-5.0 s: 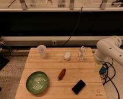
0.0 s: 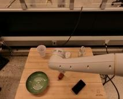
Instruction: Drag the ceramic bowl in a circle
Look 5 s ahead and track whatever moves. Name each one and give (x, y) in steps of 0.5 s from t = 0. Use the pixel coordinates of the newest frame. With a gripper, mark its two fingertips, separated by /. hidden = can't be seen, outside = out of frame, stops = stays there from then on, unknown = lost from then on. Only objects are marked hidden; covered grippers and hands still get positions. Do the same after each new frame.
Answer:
robot's right gripper: (67, 77)/(58, 66) (64, 79)/(54, 69) (64, 80)/(53, 71) (62, 81)/(51, 73) (62, 82)/(50, 75) (61, 82)/(49, 76) (61, 83)/(48, 78) (61, 82)/(48, 77) (60, 78)/(48, 73) (57, 77)/(44, 73) (54, 79)/(41, 76)

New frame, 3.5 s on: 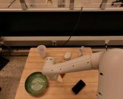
green ceramic bowl: (36, 83) (36, 83) (36, 83) (36, 83) (36, 83) (37, 83) (37, 82) (38, 81) (39, 79) (40, 78) (41, 77)
robot's right gripper: (61, 82)/(48, 77) (60, 78)/(48, 73) (57, 77)/(44, 73) (54, 79)/(41, 76) (52, 82)/(38, 80) (52, 83)/(39, 82) (48, 84)/(43, 83) (48, 83)/(47, 83) (53, 79)/(52, 79) (53, 77)/(53, 77) (52, 76)/(52, 76)

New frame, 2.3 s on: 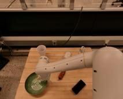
green ceramic bowl: (36, 83) (37, 82) (38, 81) (39, 80) (39, 79) (40, 77) (41, 76) (42, 75) (43, 74) stops
robot's right gripper: (52, 83)/(38, 81) (50, 83)/(42, 83) (47, 84)/(46, 84) (52, 80)/(51, 79) (53, 78)/(52, 78) (54, 78)/(53, 77) (52, 76)/(51, 75) (53, 75)/(52, 75) (52, 75)/(52, 75) stops

